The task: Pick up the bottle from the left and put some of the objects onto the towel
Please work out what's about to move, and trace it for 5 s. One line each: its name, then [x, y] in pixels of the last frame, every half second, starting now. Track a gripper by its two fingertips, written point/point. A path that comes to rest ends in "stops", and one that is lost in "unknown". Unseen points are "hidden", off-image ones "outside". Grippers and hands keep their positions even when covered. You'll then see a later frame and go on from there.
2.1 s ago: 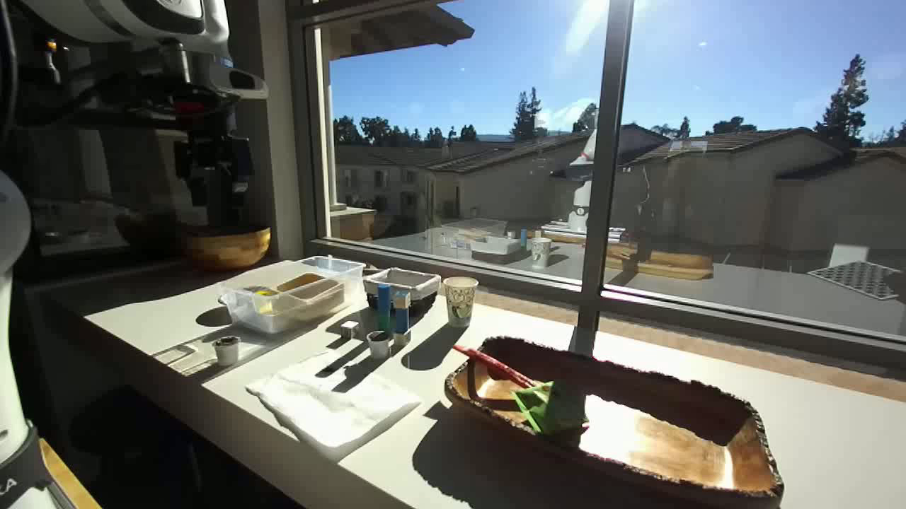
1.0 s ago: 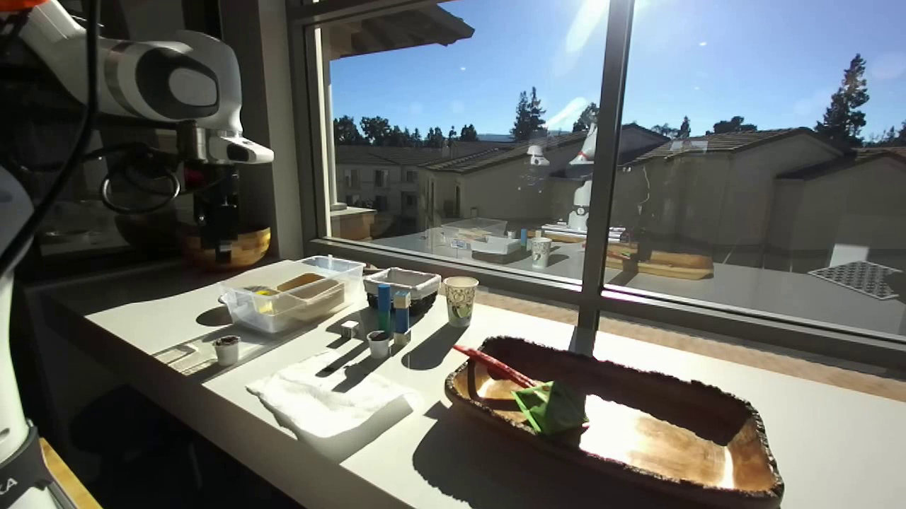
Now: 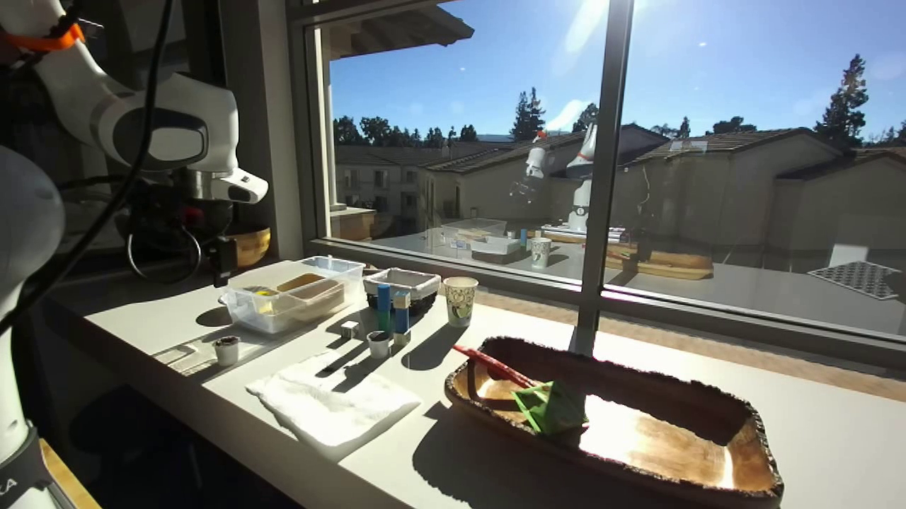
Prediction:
black robot gripper: [212, 276]/[221, 286] [201, 282]/[227, 291] [186, 295]/[228, 303] [181, 316]/[229, 321] [188, 323]/[241, 318] [193, 330]/[248, 318] [194, 335]/[248, 324] [210, 339]/[262, 326] [188, 371]/[245, 356] [185, 376]/[242, 361] [185, 378]/[241, 362]

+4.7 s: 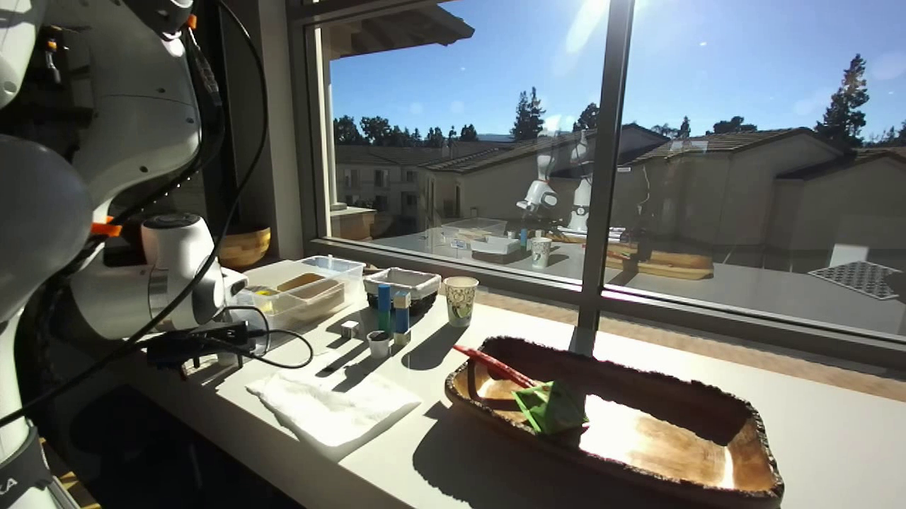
black robot gripper: [184, 378]/[241, 363] [189, 376]/[243, 361] [197, 373]/[248, 359] [203, 372]/[252, 356] [207, 373]/[254, 355] [209, 373]/[255, 355] [210, 374]/[255, 355] [212, 375]/[255, 355] [214, 373]/[251, 354] [218, 369]/[248, 353] [228, 363]/[252, 349]

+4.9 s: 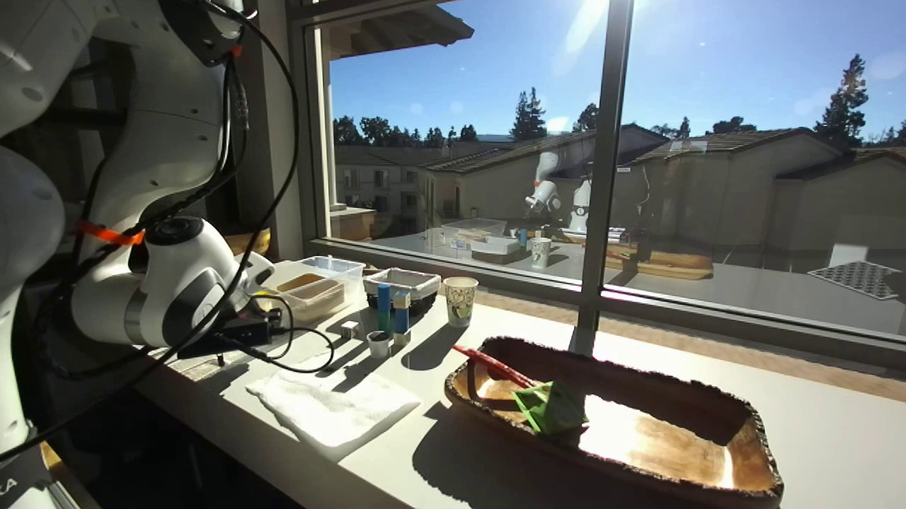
small white plastic cup: [232, 346] [272, 337] [299, 339] [307, 351] [302, 329] [302, 320] [309, 314] [317, 308] [326, 303] stops
black robot gripper: [222, 365]/[246, 351] [265, 350]/[288, 341] [290, 355]/[313, 346] [299, 368]/[322, 357] [294, 344]/[317, 329] [296, 336]/[320, 321] [304, 329]/[327, 313] [314, 323]/[334, 305] [323, 317]/[341, 297] stops

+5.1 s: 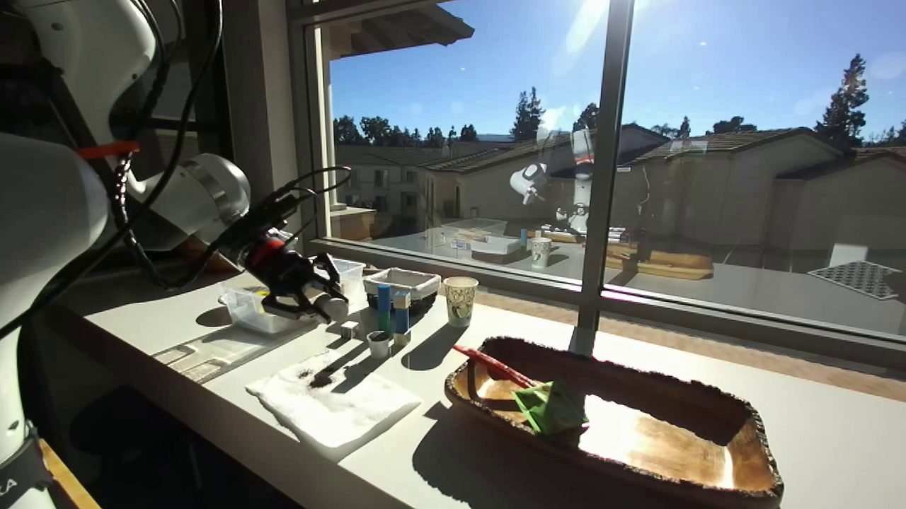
small white plastic cup: [331, 307] [329, 315] [327, 323] [324, 327] [319, 324] [315, 322] [316, 322] [320, 320] [325, 320] [340, 323] [349, 326]
black robot gripper: [328, 321]/[345, 300] [326, 328]/[344, 309] [323, 336]/[342, 318] [319, 340]/[339, 324] [313, 338]/[334, 324] [307, 336]/[330, 324] [307, 336]/[331, 324] [312, 334]/[336, 324] [318, 334]/[341, 324] [333, 336]/[354, 329] [340, 338]/[362, 332]

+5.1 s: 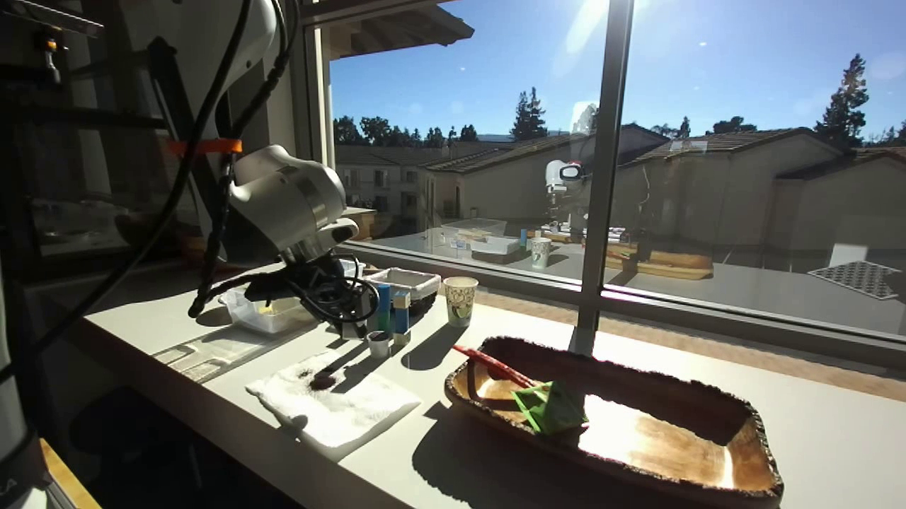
small white plastic cup: [350, 327] [358, 324] [367, 330] [370, 340] [372, 351] [376, 357] [378, 358] stops
black robot gripper: [341, 338]/[362, 332] [349, 335]/[372, 328] [360, 339]/[381, 332] [363, 346]/[385, 344] [364, 354]/[386, 356] [366, 359]/[389, 361] [366, 358]/[393, 364] [366, 357]/[397, 366] [365, 353]/[399, 363] [345, 333]/[377, 341] [299, 386]/[334, 402]

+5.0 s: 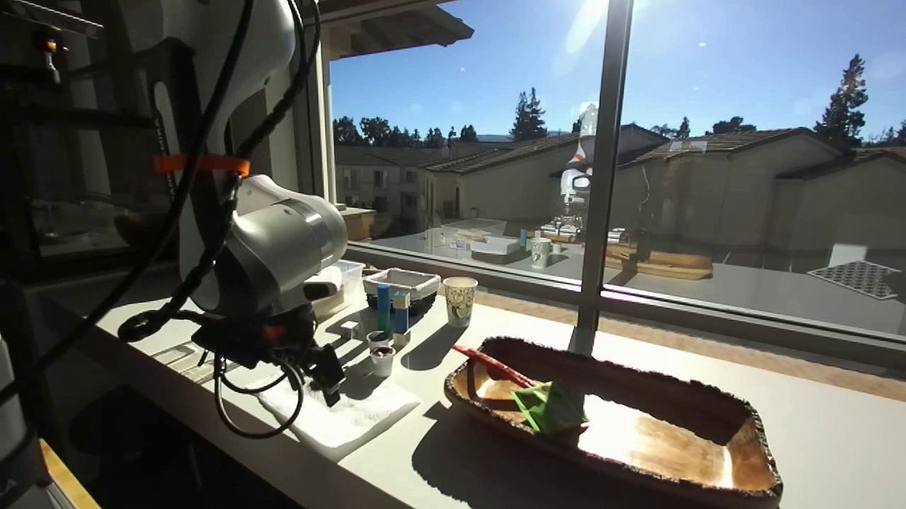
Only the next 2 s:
black robot gripper: [299, 386]/[334, 402] [293, 374]/[330, 387] [297, 353]/[333, 366] [298, 331]/[333, 341] [286, 290]/[317, 296]

